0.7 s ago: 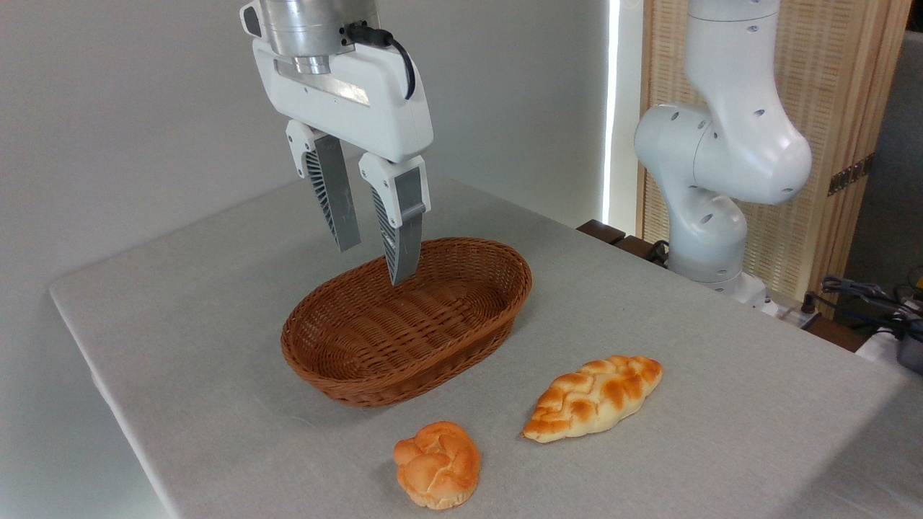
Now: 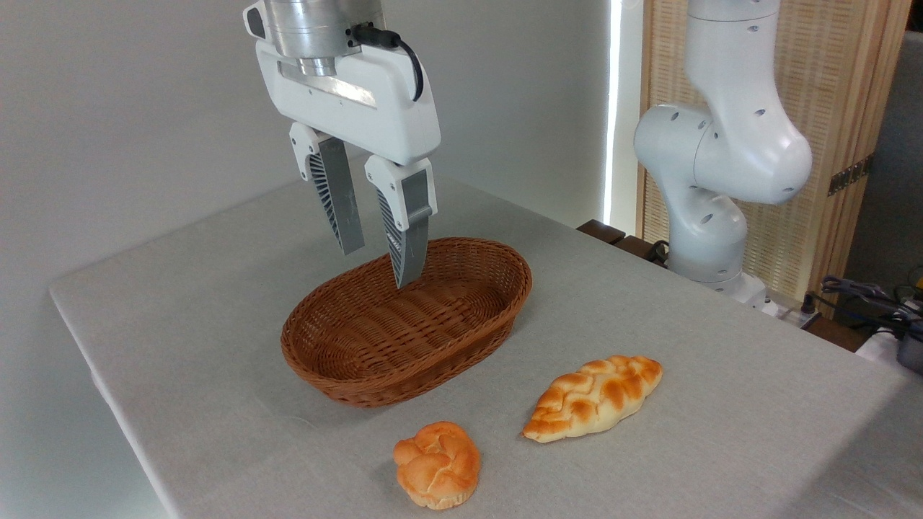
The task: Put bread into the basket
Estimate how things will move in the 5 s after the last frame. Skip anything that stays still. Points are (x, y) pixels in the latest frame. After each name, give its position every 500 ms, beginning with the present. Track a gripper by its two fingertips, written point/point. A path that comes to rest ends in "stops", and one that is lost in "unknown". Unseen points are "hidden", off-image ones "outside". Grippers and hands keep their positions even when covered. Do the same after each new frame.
long braided bread loaf: (593, 398) (593, 398) (593, 398) (593, 398) (593, 398) (593, 399) (593, 399) (593, 401) (551, 377) (482, 334) (446, 323)
robot gripper: (353, 251)/(407, 284) (433, 266)/(492, 303) (499, 294)/(558, 336) (557, 330)/(609, 379) (581, 349)/(630, 400) (582, 356)/(629, 406) (584, 363)/(629, 411) (590, 373)/(622, 407) (554, 352)/(580, 378) (490, 308)/(515, 336) (450, 299)/(472, 325)

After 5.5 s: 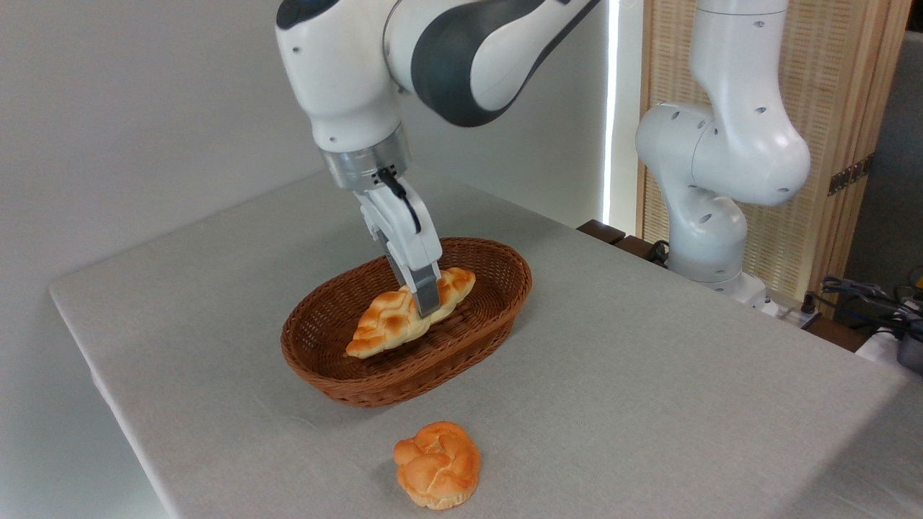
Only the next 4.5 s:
long braided bread loaf: (410, 311) (408, 324) (412, 338) stops
robot gripper: (410, 290)/(428, 314) (401, 292)/(423, 322) (379, 277)/(409, 318) (353, 257)/(388, 300) (348, 219)/(389, 261) (356, 224)/(400, 264) (361, 233)/(407, 270) stops

